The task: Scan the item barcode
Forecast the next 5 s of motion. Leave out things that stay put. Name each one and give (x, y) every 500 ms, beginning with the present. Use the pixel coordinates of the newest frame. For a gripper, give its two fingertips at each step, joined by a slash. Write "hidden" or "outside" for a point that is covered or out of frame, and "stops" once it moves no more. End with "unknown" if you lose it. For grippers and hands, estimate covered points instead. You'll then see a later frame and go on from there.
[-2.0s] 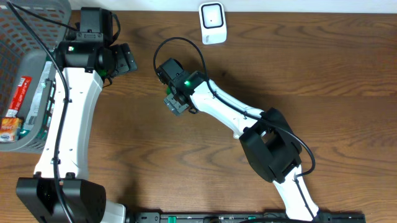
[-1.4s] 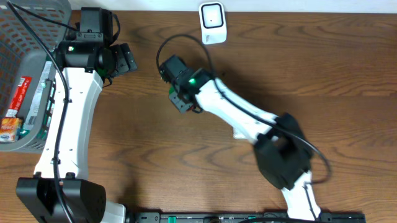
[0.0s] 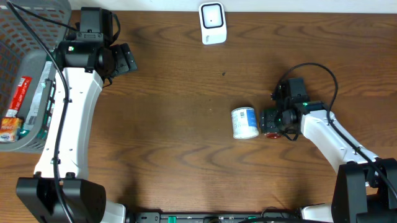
robot's left gripper: (91, 72)/(123, 62) (91, 72)/(123, 62) (90, 72)/(123, 62) (91, 72)/(123, 62) (91, 72)/(123, 62) (91, 73)/(123, 62) (65, 71)/(100, 54) outside/(10, 41) outside/(9, 34) outside/(17, 61) (34, 100)/(56, 83)
robot's right gripper: (262, 125)/(284, 126) (262, 120)/(290, 122) (273, 104)/(303, 107) (330, 97)/(362, 108) stops

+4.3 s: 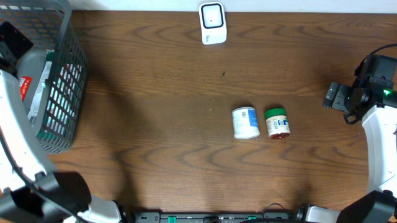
light teal soft packet: hidden hidden hidden hidden hidden (75, 76) (131, 98) (160, 112) (169, 121) stops
robot's left gripper: outside/(14, 44) (11, 98)/(37, 80) (48, 107)/(67, 92) (48, 92)/(50, 91) (7, 60)/(9, 57) (79, 73)/(82, 72) (132, 93)/(135, 93) (162, 108)/(165, 109) (169, 116)/(172, 116) (165, 112)/(168, 112) (165, 113)/(168, 113)

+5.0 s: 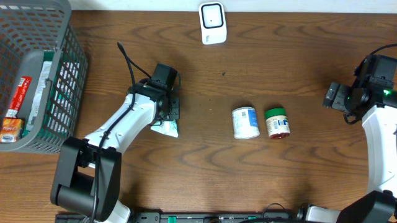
light teal soft packet: (166, 120) (166, 120) (166, 120) (166, 120) (167, 119) (168, 119) (169, 119) (169, 118) (169, 118) (172, 120) (180, 126)
robot's left gripper: (165, 113)/(168, 113) (165, 115)/(168, 115) (165, 115)/(168, 114) (165, 113)/(169, 113) (165, 114)/(169, 114) (162, 116)/(178, 115) (162, 104)/(163, 104) (170, 112)/(171, 112) (156, 96)/(161, 95) (158, 112)/(163, 112) (175, 117)/(180, 116)

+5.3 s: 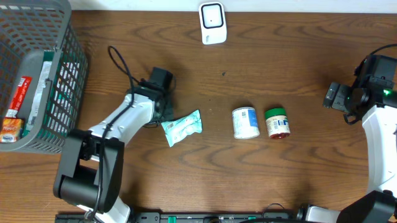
light teal soft packet: (182, 128) (189, 133) (192, 134) (203, 137) (208, 138) (213, 138) stops
robot's left gripper: (154, 116)/(160, 115) (174, 129)/(180, 129) (178, 132)/(183, 132) (189, 131)/(194, 130) (196, 136)/(202, 135) (193, 132)/(200, 131) (135, 78)/(143, 76) (21, 40)/(31, 32) (29, 63)/(38, 56) (31, 83)/(39, 76) (28, 85)/(37, 77)

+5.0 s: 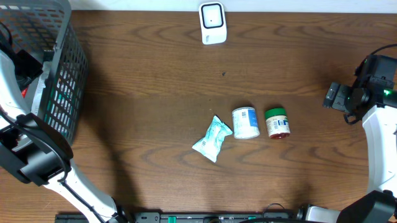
robot's left gripper: (28, 85)/(37, 77) (34, 95)/(47, 83) (36, 101)/(53, 86) (46, 107)/(62, 91) (15, 83)/(34, 64) (12, 103)/(33, 81) (22, 101)/(32, 91) (9, 111)/(26, 92) (4, 115)/(20, 96) (10, 121)/(26, 103) (14, 127)/(31, 108)

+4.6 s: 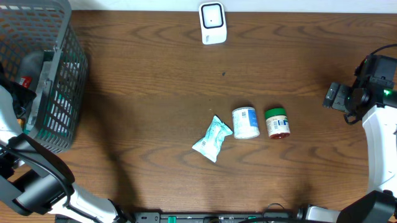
robot's left gripper: (9, 122)/(26, 103) (15, 122)/(34, 101) (15, 95)/(37, 77) (40, 103)/(61, 89) (28, 93)/(51, 79) (31, 104)/(53, 91) (49, 98)/(51, 97) (51, 98)/(52, 97) (34, 83)/(35, 82) (36, 84)/(37, 83) (43, 92)/(44, 91)

